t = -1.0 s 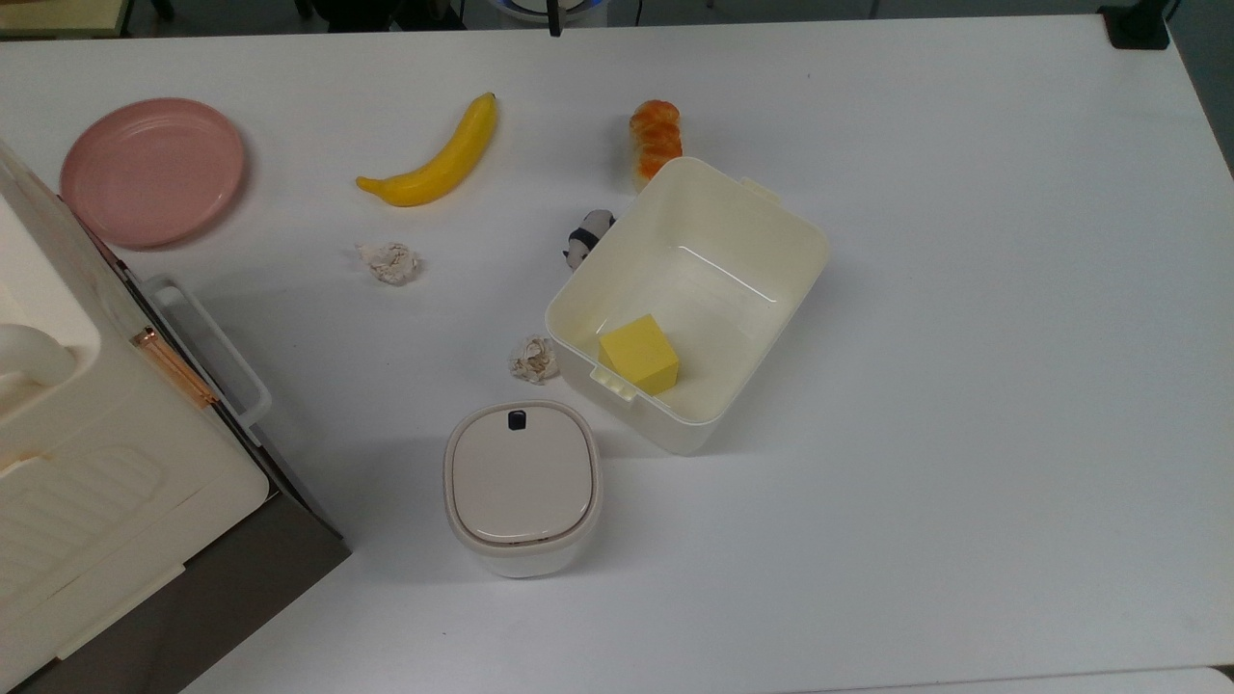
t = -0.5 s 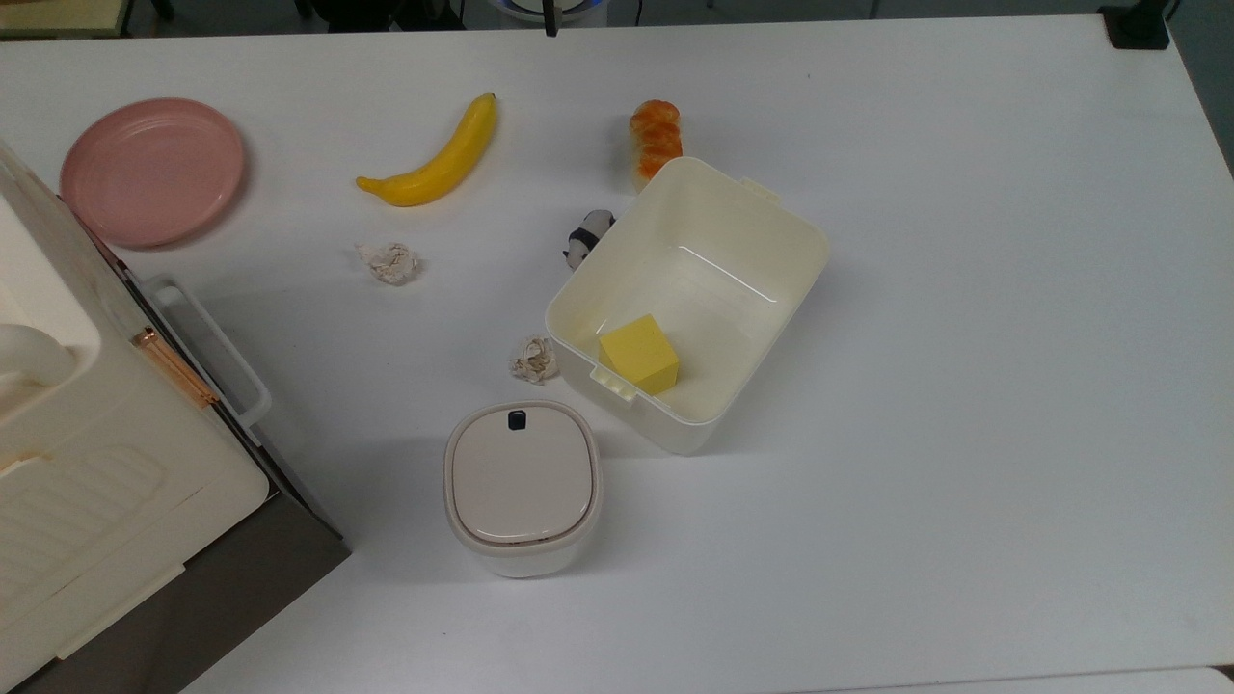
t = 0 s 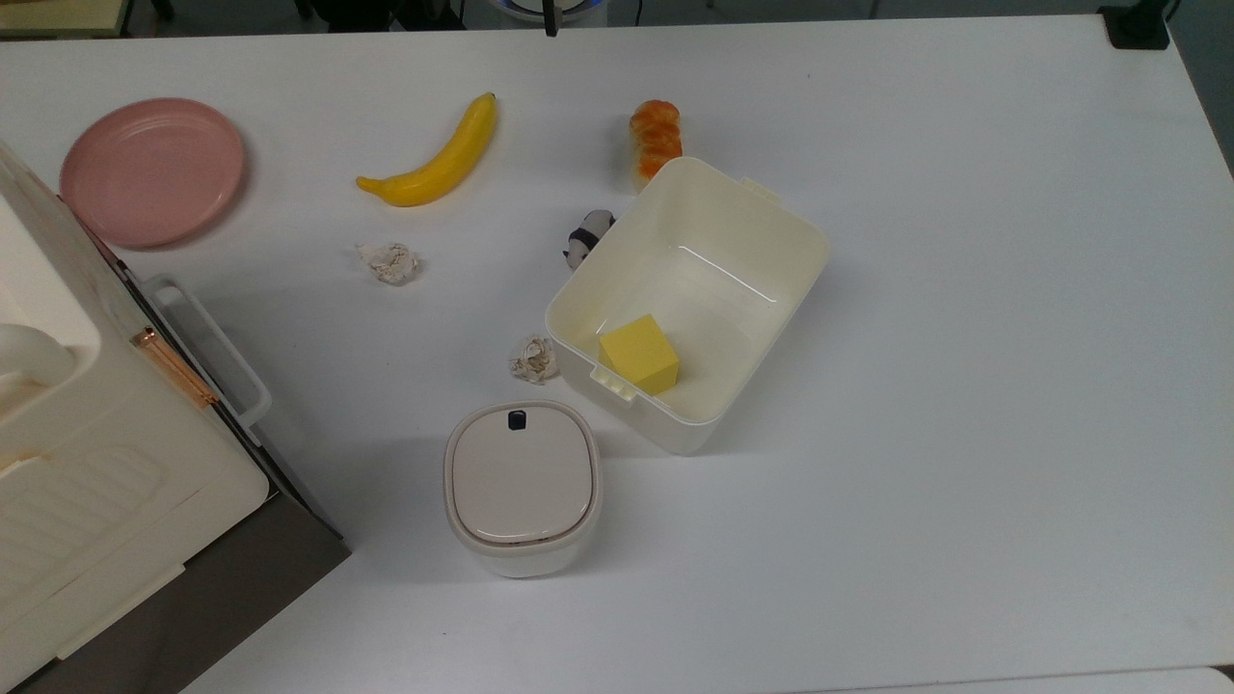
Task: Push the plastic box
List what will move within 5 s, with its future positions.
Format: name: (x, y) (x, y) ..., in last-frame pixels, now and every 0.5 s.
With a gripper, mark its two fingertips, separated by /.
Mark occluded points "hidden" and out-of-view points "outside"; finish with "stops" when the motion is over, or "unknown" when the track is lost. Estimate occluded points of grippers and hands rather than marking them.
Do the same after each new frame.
gripper: (443, 14)/(548, 29) (452, 35)/(559, 21) (474, 84)/(552, 32) (518, 159)/(584, 106) (545, 199)/(604, 144) (553, 219)/(609, 162) (568, 234)/(622, 176) (567, 236)/(620, 179) (558, 238)/(610, 181) (560, 245)/(610, 187) (577, 267)/(628, 210)

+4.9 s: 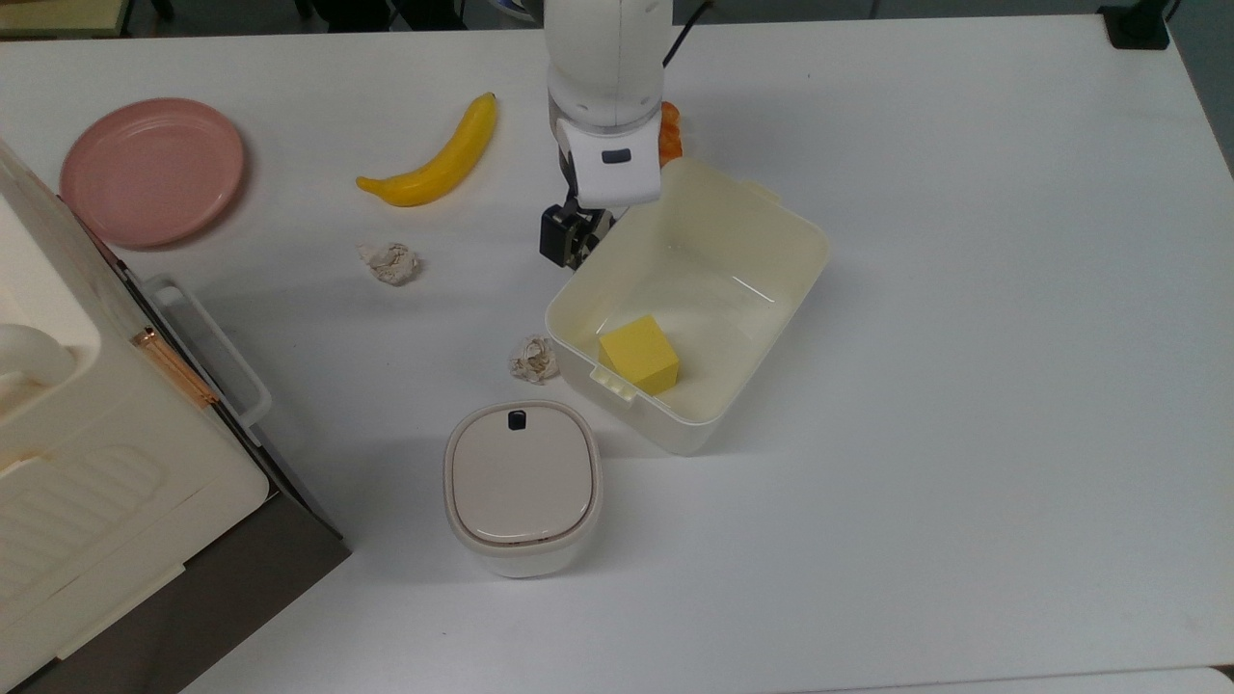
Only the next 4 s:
cream plastic box: (686, 305) (698, 312) (724, 335) (751, 357) (771, 372) stops
yellow cube: (638, 357) (648, 363) (670, 385) (695, 407) (713, 422) stops
gripper: (572, 262)/(624, 205) (581, 271)/(636, 215) (590, 292)/(648, 239) (632, 329)/(687, 273) (646, 338)/(700, 282) (531, 225)/(606, 174) (437, 61)/(547, 54) (445, 51)/(552, 67) (447, 42)/(554, 57)

